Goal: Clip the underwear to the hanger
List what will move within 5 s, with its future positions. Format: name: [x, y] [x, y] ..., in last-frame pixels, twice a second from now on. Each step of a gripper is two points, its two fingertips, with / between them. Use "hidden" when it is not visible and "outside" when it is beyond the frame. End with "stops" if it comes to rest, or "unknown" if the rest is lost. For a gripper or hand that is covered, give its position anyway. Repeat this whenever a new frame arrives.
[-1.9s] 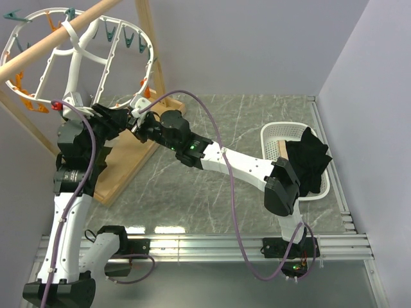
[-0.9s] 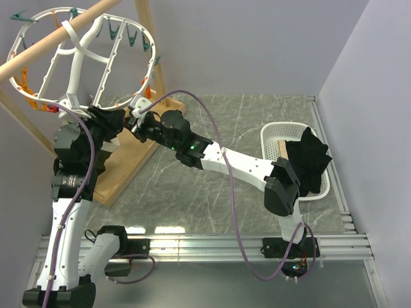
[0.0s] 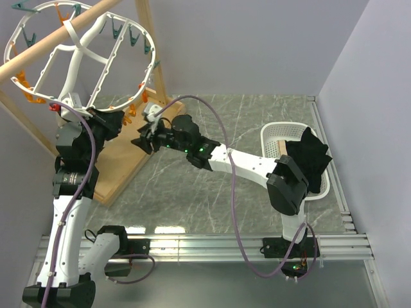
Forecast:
dark olive underwear: [92, 142] [98, 146] [97, 141] [99, 144] [97, 142] [101, 148] stops
robot's left gripper: [120, 112]/[120, 111] [122, 111]/[122, 111] [124, 110]/[124, 110] [125, 110]/[125, 110] [127, 110]/[127, 110] [131, 108]/[131, 108] stops
robot's right gripper: [132, 141]/[138, 130] [130, 149]/[134, 142] [120, 151]/[124, 145] [114, 157]/[119, 151] [112, 156]/[117, 150] [113, 153]/[117, 148] [113, 150]/[117, 146] [114, 150]/[119, 147] [121, 148]/[121, 148] [120, 151]/[125, 147] [116, 151]/[120, 145]

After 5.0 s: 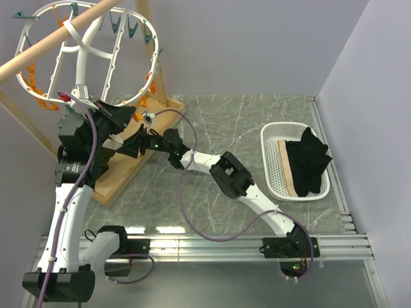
dark olive underwear: [101, 147] [102, 145] [105, 145] [113, 141] [117, 139] [118, 138] [119, 137] stops
white round clip hanger: [86, 54] [86, 54] [86, 54] [83, 54] [80, 54] [78, 53] stops
robot's left gripper: [132, 108]/[133, 107] [132, 108]/[133, 107] [132, 108]/[132, 108] [129, 110]/[130, 109] [127, 111]/[127, 111] stops
robot's right gripper: [117, 151]/[120, 145] [114, 143]/[115, 141] [125, 148]/[125, 148] [132, 126]/[132, 126] [136, 133]/[136, 133] [134, 131]/[134, 131] [133, 129]/[133, 129] [132, 128]/[132, 128] [131, 130]/[131, 130] [130, 131]/[130, 131] [129, 128]/[129, 128]

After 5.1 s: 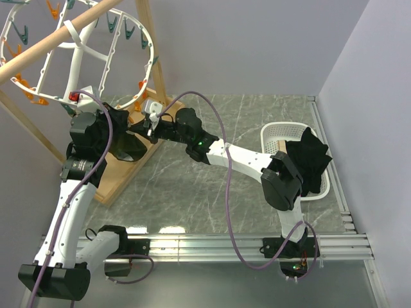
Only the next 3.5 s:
dark olive underwear: [121, 139] [121, 139] [121, 138] [124, 134] [128, 132] [132, 133] [137, 133] [150, 128]
white round clip hanger: [76, 53] [76, 53] [76, 54] [77, 58] [78, 62] stops
robot's left gripper: [126, 112]/[126, 112] [125, 112]/[127, 112] [124, 112]/[129, 111] [120, 111]/[132, 108] [116, 109]/[139, 105] [118, 120]/[141, 119] [124, 142]/[147, 147] [144, 144]/[164, 152]
robot's right gripper: [129, 128]/[129, 128] [127, 125]/[127, 125] [127, 124]/[127, 124] [128, 122]/[128, 122] [134, 116]/[134, 116] [145, 128]/[152, 116] [198, 129]/[212, 113] [253, 146]/[272, 136]

